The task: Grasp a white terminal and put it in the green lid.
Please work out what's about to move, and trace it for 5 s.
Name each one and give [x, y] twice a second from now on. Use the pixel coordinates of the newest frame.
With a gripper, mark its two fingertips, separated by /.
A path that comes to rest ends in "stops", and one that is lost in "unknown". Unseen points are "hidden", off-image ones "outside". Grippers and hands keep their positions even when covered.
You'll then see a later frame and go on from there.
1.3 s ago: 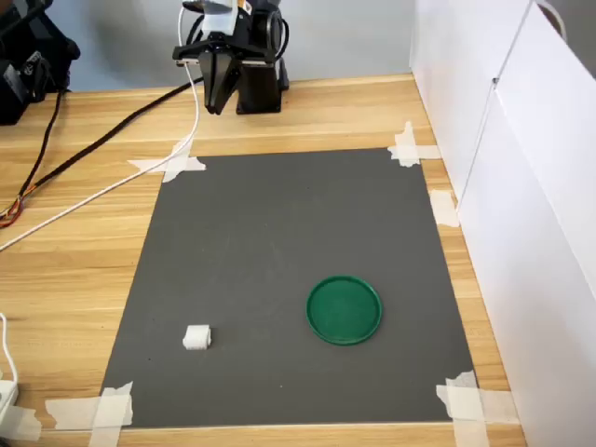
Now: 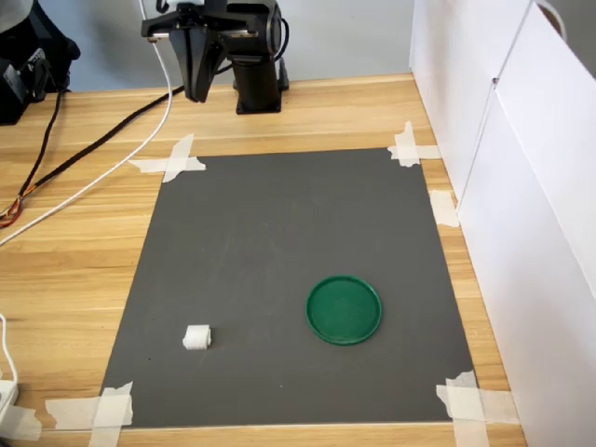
gripper: [202, 100]/[202, 100] [166, 160]/[165, 160] [138, 205]/[138, 205] [161, 239]/[159, 241] [177, 247]/[109, 285] [214, 257]/[156, 302] [225, 298]/[170, 344] [222, 307]/[175, 350] [220, 315]/[177, 354] [212, 317]/[186, 342] [229, 273]/[199, 298]

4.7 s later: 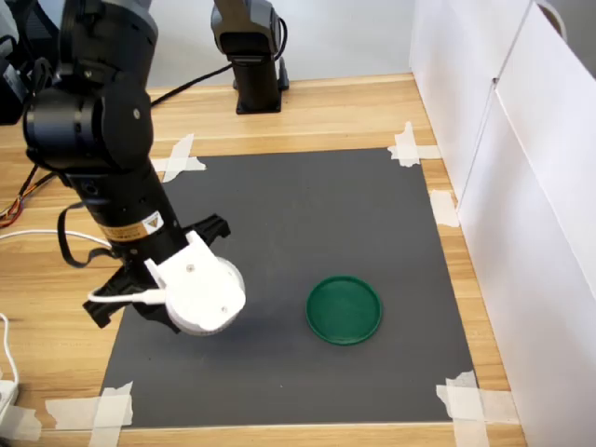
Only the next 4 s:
white terminal: hidden hidden [332, 275] [342, 299] stops
gripper: [206, 306]/[178, 331] [278, 254]/[252, 281] [337, 262]/[319, 287] [346, 285]/[330, 310] [346, 285]/[328, 311] [354, 268]/[324, 302] [313, 119]/[305, 119] outside [191, 12]/[191, 12]

